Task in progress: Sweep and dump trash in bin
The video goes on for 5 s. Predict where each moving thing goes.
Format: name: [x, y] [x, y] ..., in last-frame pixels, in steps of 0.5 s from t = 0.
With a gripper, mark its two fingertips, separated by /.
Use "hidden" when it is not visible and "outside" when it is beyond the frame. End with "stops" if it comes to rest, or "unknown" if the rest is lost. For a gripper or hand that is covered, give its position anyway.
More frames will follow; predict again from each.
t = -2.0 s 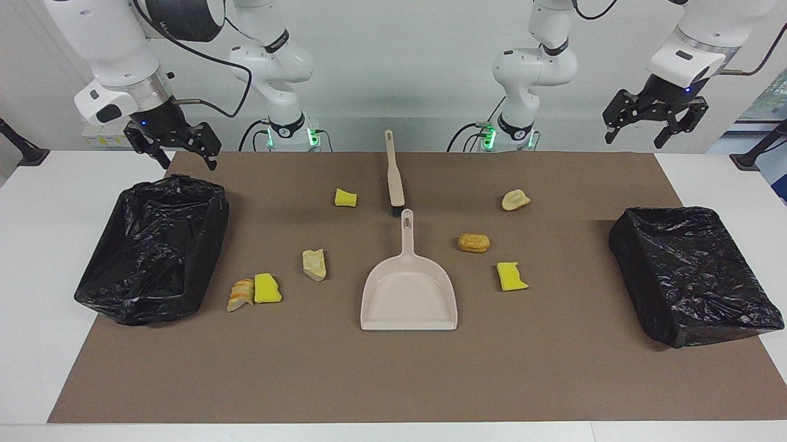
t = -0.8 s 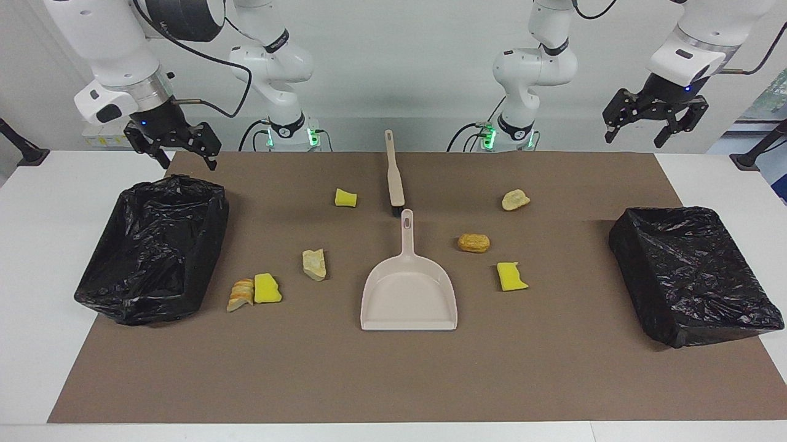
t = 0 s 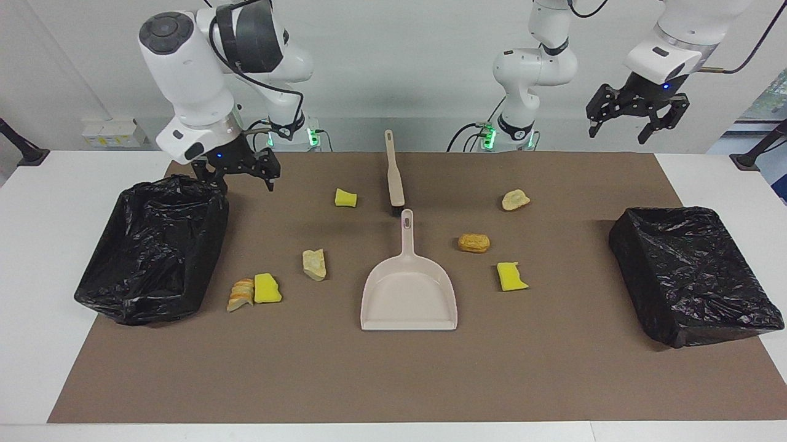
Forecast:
beige dustpan: [408, 285] [408, 285] [408, 285] [408, 285] [408, 285] [408, 288] [398, 294] [366, 290] [339, 283] [330, 270] [333, 266]
robot's left gripper: [596, 134]/[641, 140] [534, 132]/[577, 141] [508, 127]/[547, 136] [509, 127]/[548, 136] [511, 127]/[550, 136] [511, 127]/[550, 137] [507, 128]/[546, 135] [471, 120]/[509, 127] [402, 120]/[435, 124] [376, 139]/[405, 141] [381, 146]/[403, 147]
robot's right gripper: [226, 191]/[268, 188] [304, 214]/[342, 215] [346, 223]/[383, 224] [382, 226]/[416, 228] [396, 232]/[418, 232] [399, 234]/[410, 234] [372, 243]/[384, 240] [315, 243]/[326, 236] [274, 253]/[282, 243] [270, 260]/[273, 250] [278, 259]/[280, 248]

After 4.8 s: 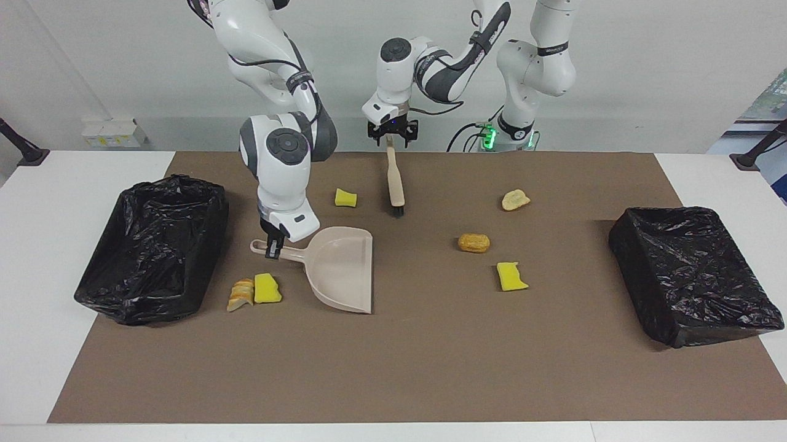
beige dustpan: [332, 266] [335, 265] [338, 263] [347, 259] [379, 254] [396, 251] stops
beige hand brush: [393, 176] [393, 176] [399, 183] [434, 209] [496, 219] [535, 204] [551, 183] [532, 182] [506, 206] [485, 222] [487, 233]
pale bread piece: [515, 199] [515, 199] [515, 199] [515, 199] [515, 199] [515, 199] [515, 199] [515, 199] [488, 218] [468, 230] [466, 230]
robot's left gripper: [378, 144]/[403, 146] [382, 150]/[400, 151] [390, 158]/[398, 158] [425, 179]/[434, 179] [487, 189]/[497, 189] [519, 166]/[528, 164] [523, 151]/[530, 147] [501, 158]/[507, 153] [477, 184]/[483, 180] [455, 197]/[463, 194] [465, 196]/[474, 195]
robot's right gripper: [273, 259]/[275, 249] [280, 258]/[282, 248] [283, 257]/[285, 247] [288, 257]/[289, 246] [325, 250]/[326, 240] [344, 245]/[345, 236] stops

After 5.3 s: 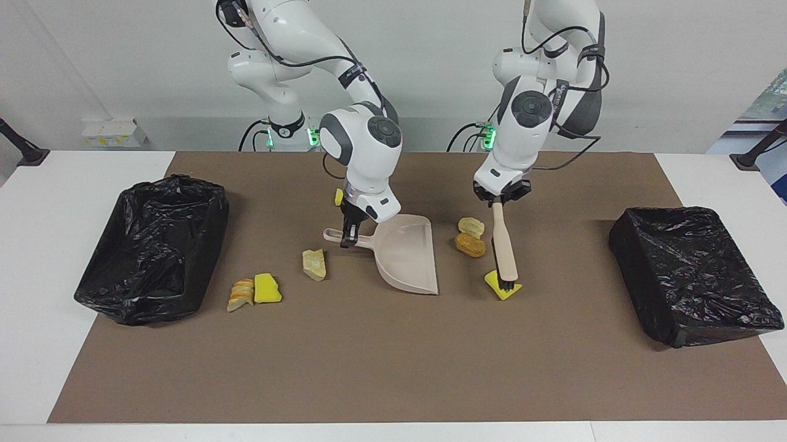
beige hand brush: [503, 243] [533, 273] [527, 275] [491, 257] [479, 240] [507, 211] [497, 217] [475, 237] [443, 231] [436, 215] [441, 198]
pale bread piece: [471, 227] [470, 228] [476, 222] [474, 223] [472, 224] [473, 225] [466, 229] [454, 236] [426, 231] [414, 227] [410, 226]
golden brown bread roll: [470, 246] [469, 246] [469, 246] [468, 245] [460, 242] [460, 242] [453, 244] [442, 246] [419, 249] [403, 246] [395, 244]
pointed yellow sponge piece: [502, 284] [502, 284] [498, 282] [463, 267] [449, 263] [451, 263] [450, 265] [449, 268] [422, 266] [403, 264] [392, 265]
robot's left gripper: [488, 205]/[498, 205] [533, 233]/[544, 235] [536, 239]/[545, 242] [502, 222]/[511, 226] [486, 202]/[496, 205] [490, 178]/[499, 175] [474, 184]/[482, 181] [458, 206]/[466, 205] [438, 201]/[446, 201] [413, 186]/[422, 187] [433, 163]/[442, 163]

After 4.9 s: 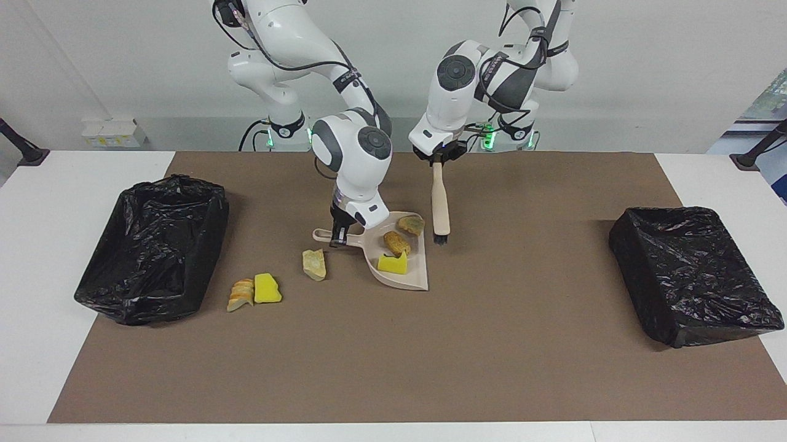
beige dustpan: [389, 248] [384, 255] [373, 257] [336, 255] [281, 246] [212, 234] [137, 227] [111, 226] [104, 214] [144, 219] [230, 239]
beige hand brush: [439, 200] [448, 187] [450, 184] [450, 184] [451, 185] [456, 190] [459, 192] [460, 193] [462, 193] [462, 195] [456, 191]
pale bread piece: [411, 225] [407, 233] [398, 233] [365, 229] [314, 219] [248, 208] [182, 208] [177, 223] [172, 220] [170, 220] hidden
golden brown bread roll: [396, 243] [392, 249] [382, 250] [347, 248] [294, 239] [225, 228] [155, 224] [151, 233] [164, 239] stops
pointed yellow sponge piece: [392, 264] [390, 270] [379, 271] [343, 270] [286, 264] [213, 252] [143, 245] [142, 252] [156, 260] stops
robot's left gripper: [431, 165]/[440, 165] [441, 148]/[451, 148] [442, 148]/[452, 148] [442, 148]/[451, 147] [442, 149]/[451, 148] [446, 154]/[455, 154] [448, 156]/[457, 155] stops
robot's right gripper: [334, 246]/[335, 237] [333, 254]/[335, 245] [314, 259]/[316, 249] [276, 255]/[278, 244] [212, 247]/[216, 235] [139, 233]/[144, 221] [45, 212]/[51, 200] [37, 209]/[43, 197] outside [54, 204]/[60, 193] [159, 239]/[163, 228]

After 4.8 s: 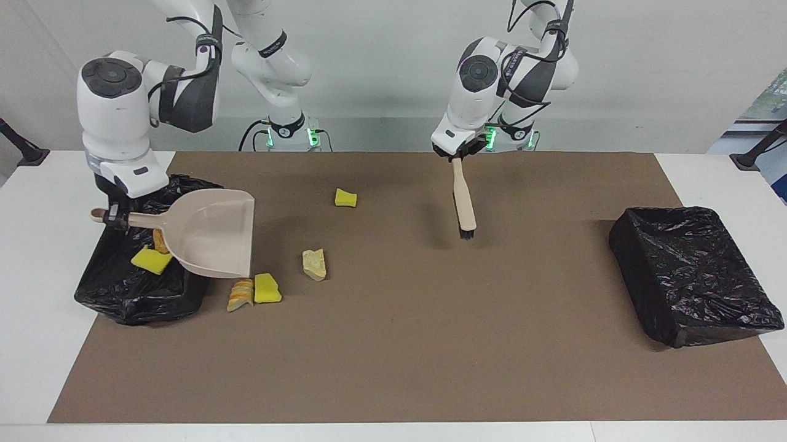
beige dustpan: [198, 231] [278, 252] [345, 274] [346, 292] [351, 294] [365, 291] [371, 290] [383, 285] [403, 274] [414, 269] [414, 269]
beige hand brush: [462, 195] [448, 185] [427, 170] [415, 161] [412, 161] [410, 161] [409, 161] [409, 161] [409, 161] hidden [409, 161]
robot's left gripper: [450, 160]/[459, 160] [450, 160]/[459, 159] [416, 141]/[424, 140] [402, 135]/[410, 135] [402, 136]/[409, 136] [397, 141]/[422, 140] [412, 145]/[443, 145] [460, 156]/[497, 160] [517, 141]/[560, 147] [530, 147]/[573, 153] [538, 148]/[582, 153]
robot's right gripper: [120, 227]/[124, 216] [216, 249]/[220, 238] [286, 249]/[292, 240] [300, 246]/[311, 240] [323, 238]/[335, 236] [349, 233]/[361, 231] [351, 234]/[362, 231] [364, 234]/[376, 232] [401, 220]/[412, 220] [401, 218]/[420, 218] [390, 191]/[421, 191]

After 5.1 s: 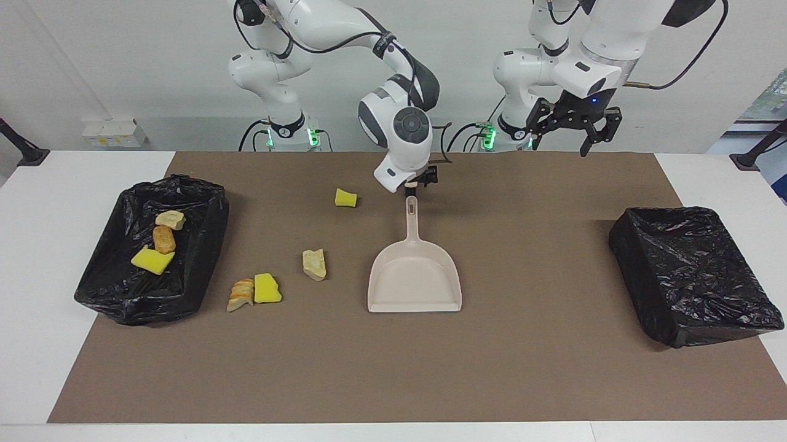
beige hand brush: [409, 161] [409, 161] [409, 161] [409, 161] [406, 160] [374, 160] [319, 188] [260, 235] [229, 274] [231, 289] [258, 284]
striped croissant piece: [240, 293] [240, 293] [240, 293] [240, 293] [240, 293] [240, 293] [240, 293] [240, 293] [240, 293] [246, 291] [269, 282]
chunky yellow sponge piece: [267, 289] [267, 289] [267, 289] [267, 289] [267, 289] [267, 289] [267, 289] [267, 289] [267, 289] [270, 288] [287, 281]
robot's left gripper: [538, 148]/[583, 153] [549, 149]/[594, 154] [558, 149]/[603, 155] [593, 151]/[638, 157] [596, 151]/[641, 157] [598, 150]/[644, 156] [559, 153]/[602, 161] [451, 181]/[488, 185] [398, 208]/[431, 211] [398, 216]/[426, 218] [408, 221]/[419, 221]
robot's right gripper: [393, 184]/[424, 184] [399, 151]/[428, 152] [397, 139]/[424, 140] [399, 141]/[418, 142] [405, 142]/[413, 143] [375, 130]/[383, 131] [318, 159]/[327, 160] [248, 200]/[258, 201] [214, 246]/[224, 247] [224, 254]/[234, 254] [252, 250]/[261, 249]

